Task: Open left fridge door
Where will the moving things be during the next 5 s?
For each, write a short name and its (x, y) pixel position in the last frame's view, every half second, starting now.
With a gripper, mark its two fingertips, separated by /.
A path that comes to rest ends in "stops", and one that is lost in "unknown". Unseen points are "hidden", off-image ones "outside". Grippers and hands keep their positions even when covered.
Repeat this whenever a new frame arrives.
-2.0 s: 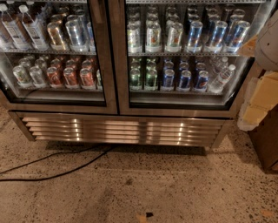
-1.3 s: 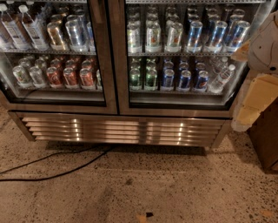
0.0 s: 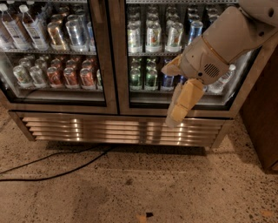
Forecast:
robot gripper: (162, 71)/(170, 125) (172, 61)/(183, 117) (177, 57)/(188, 113) (174, 56)/(190, 111) (169, 56)/(187, 110) (164, 51)/(179, 108) (156, 39)/(169, 106) (150, 32)/(163, 104) (144, 34)/(162, 101) (146, 34)/(156, 102) (153, 35)/(147, 103)

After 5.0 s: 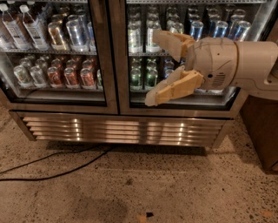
steel-framed glass fridge door: (57, 54) (64, 56) (68, 59) (69, 64) (70, 68) (70, 74) (85, 76) (99, 75) stops
robot gripper: (153, 35)/(147, 103) (155, 34)/(145, 103) (156, 34)/(145, 103) (156, 34)/(145, 103) (157, 34)/(145, 103) (150, 39)/(144, 104) (156, 39)/(145, 103) (164, 36)/(144, 99) (164, 36)/(140, 91) (164, 36)/(139, 71) (164, 36)/(144, 57)

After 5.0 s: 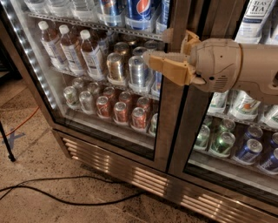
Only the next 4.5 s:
steel-framed glass fridge door: (99, 75) (95, 73) (90, 71) (47, 95) (39, 97) (47, 88) (56, 78) (81, 80) (106, 82) (99, 83)
robot gripper: (164, 36)/(144, 57) (152, 44)/(142, 56) (141, 52)/(140, 55) stops

